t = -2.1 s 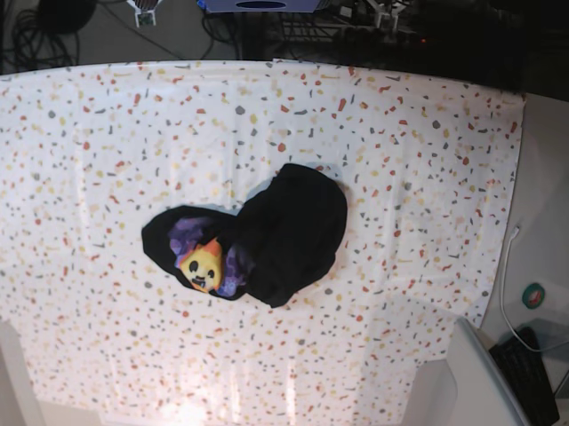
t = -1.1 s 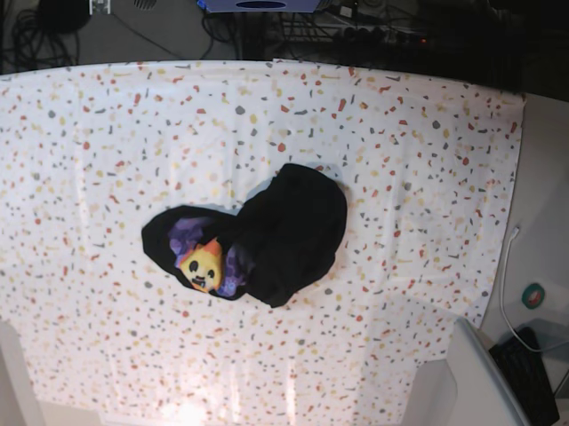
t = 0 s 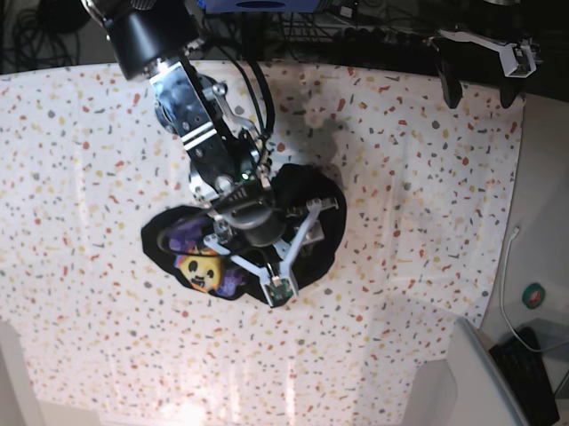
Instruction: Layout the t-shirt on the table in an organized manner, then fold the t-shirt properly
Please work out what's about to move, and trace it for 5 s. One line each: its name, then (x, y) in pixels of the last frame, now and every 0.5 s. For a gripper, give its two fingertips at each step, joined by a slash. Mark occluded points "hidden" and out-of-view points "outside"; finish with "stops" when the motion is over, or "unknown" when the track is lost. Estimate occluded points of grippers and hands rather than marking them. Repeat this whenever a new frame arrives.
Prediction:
black t-shirt: (258, 238) (258, 238) (258, 239) (224, 225) (207, 216) (203, 214) (203, 214) (203, 214) (203, 214) (203, 213) (262, 200)
robot's left gripper: (505, 103)/(457, 105) (507, 101)/(462, 104) (480, 121)/(480, 121) (475, 130)/(475, 130) (487, 123)/(487, 123) (498, 118)/(498, 118) (498, 119)/(498, 119) (457, 116)/(457, 116) (375, 149)/(354, 148) (324, 179)/(304, 177) (453, 228)/(452, 228)
robot's right gripper: (301, 256)/(264, 266) (304, 275)/(270, 279) (238, 278)/(235, 278) (89, 253)/(86, 252) (45, 250)/(24, 239) (201, 164)/(175, 161) (208, 168)/(183, 162) (211, 178)/(188, 171) (185, 155)/(184, 155) (176, 149)/(175, 149) (150, 132)/(149, 132)

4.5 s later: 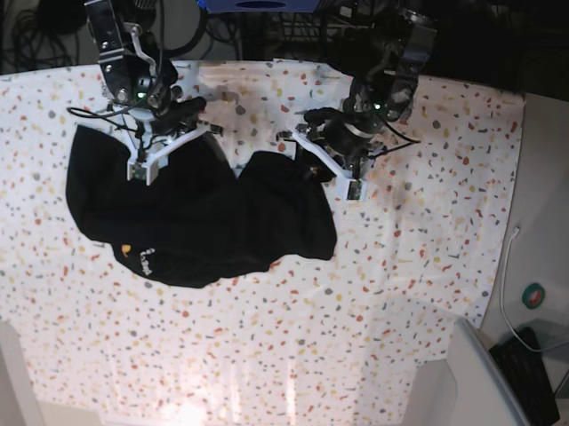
black t-shirt: (203, 213) (262, 200) (264, 205) (242, 214) (258, 195) (269, 188) (253, 206) stops
robot's left gripper: (324, 179)/(304, 177) (453, 228)/(452, 228) (467, 301)/(466, 302) (441, 373)/(440, 374) (523, 302)/(522, 303) (488, 276)/(487, 277) (434, 317)/(432, 319) (463, 246)/(430, 271) (482, 169)/(455, 188) (449, 162)/(422, 178) (449, 176)/(427, 196)
robot's right gripper: (176, 149)/(175, 149) (150, 132)/(149, 132) (122, 166)/(120, 166) (65, 163)/(64, 163) (21, 170)/(20, 170) (63, 202)/(62, 202) (54, 260)/(52, 260) (39, 201)/(14, 190) (82, 162)/(61, 151) (121, 159)/(107, 157) (116, 152)/(114, 152)

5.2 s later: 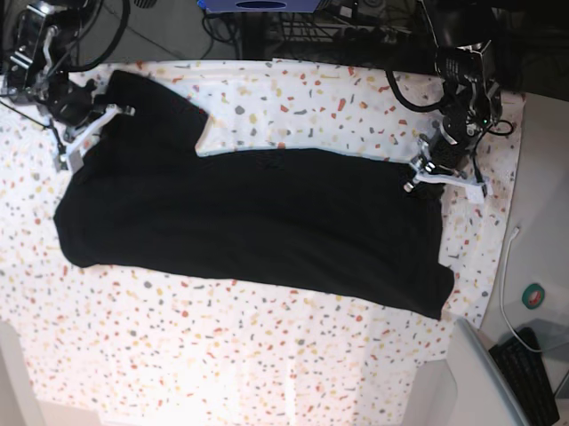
black t-shirt: (252, 209) (236, 275) (224, 322) (231, 293) (235, 275) stops
robot's left gripper: (424, 192)/(417, 199) (438, 247)/(437, 248) outside (399, 344)/(398, 345) (400, 234)/(399, 235) (398, 263)/(361, 295) (444, 227)/(403, 252) (427, 242)/(407, 251) (420, 250)/(401, 261) (415, 242)/(396, 253) (402, 252)/(392, 257)
robot's right gripper: (113, 140)/(112, 140) (80, 205)/(79, 205) outside (20, 327)/(19, 327) (76, 221)/(74, 221) (73, 230)/(72, 230) (61, 231)/(55, 230) (74, 227)/(67, 226) (75, 224)/(68, 223) stops

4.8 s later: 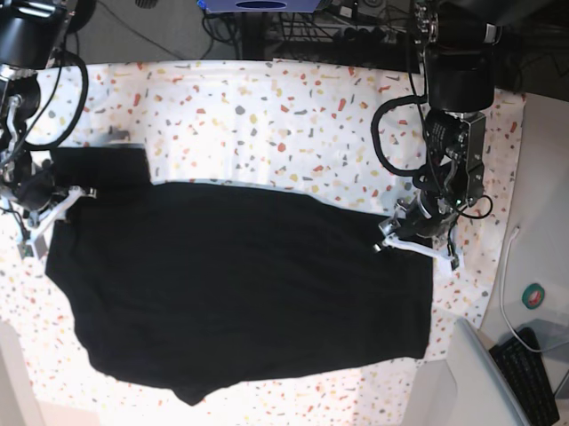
black t-shirt: (235, 278) (235, 278) (235, 278) (233, 271) (231, 264) (196, 308) (160, 352) (124, 397) (195, 319) (223, 246) (235, 217)
robot's left gripper: (410, 246)/(391, 258) (397, 253)/(397, 253) (398, 252)/(397, 253) (399, 252)/(399, 253) (413, 202)/(412, 203) (468, 161)/(467, 162) (426, 357)/(425, 358) outside (435, 322)/(434, 322) (433, 176)/(432, 177) (462, 156)/(461, 157)
robot's right gripper: (75, 223)/(68, 223) (60, 191)/(41, 186) (76, 197)/(51, 194) (69, 190)/(60, 189) (73, 149)/(72, 149) (70, 129)/(69, 129) (30, 322)/(29, 322) outside outside (44, 148)/(43, 148) (53, 109)/(52, 109)

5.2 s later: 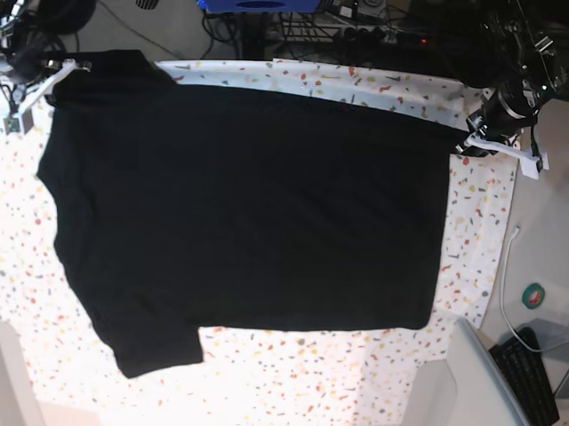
black t-shirt: (241, 209) (246, 214) (250, 234) (253, 254) (253, 254) (253, 254) (253, 254) (253, 254) (254, 242) (256, 193) (259, 176)
robot's left gripper: (477, 152)/(476, 153) (482, 182)/(481, 182) (474, 220)/(473, 221) (476, 234)/(475, 235) (459, 239)/(458, 239) (486, 243)/(464, 277) (466, 169)/(454, 202) (457, 187)/(444, 221) (441, 195)/(440, 196) (468, 136)/(467, 137) (470, 125)/(468, 127)
robot's right gripper: (57, 102)/(55, 102) (72, 127)/(71, 127) (63, 223)/(61, 223) (105, 244)/(103, 244) (104, 245)/(93, 245) (67, 252)/(40, 247) (72, 157)/(55, 143) (81, 172)/(69, 154) (64, 166)/(64, 165) (52, 111)/(51, 110) (58, 93)/(56, 91)

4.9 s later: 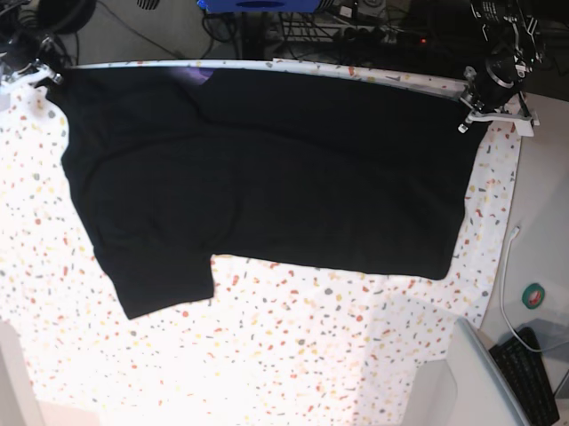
robot's left gripper: (469, 126)/(468, 127) (536, 115)/(528, 133) (506, 191)/(497, 197) (510, 189)/(490, 205) (512, 187)/(493, 202) (510, 190)/(498, 200) (511, 189)/(499, 198) (515, 190)/(503, 199) (510, 191)/(498, 201) (475, 242)/(463, 253) (461, 237)/(448, 245)
robot's right gripper: (58, 92)/(57, 91) (22, 124)/(6, 111) (92, 233)/(64, 232) (88, 225)/(73, 224) (88, 204)/(86, 204) (117, 178)/(91, 180) (99, 247)/(77, 240) (112, 236)/(91, 228) (102, 228)/(102, 228) (100, 237)/(99, 236) (96, 237)/(95, 237)

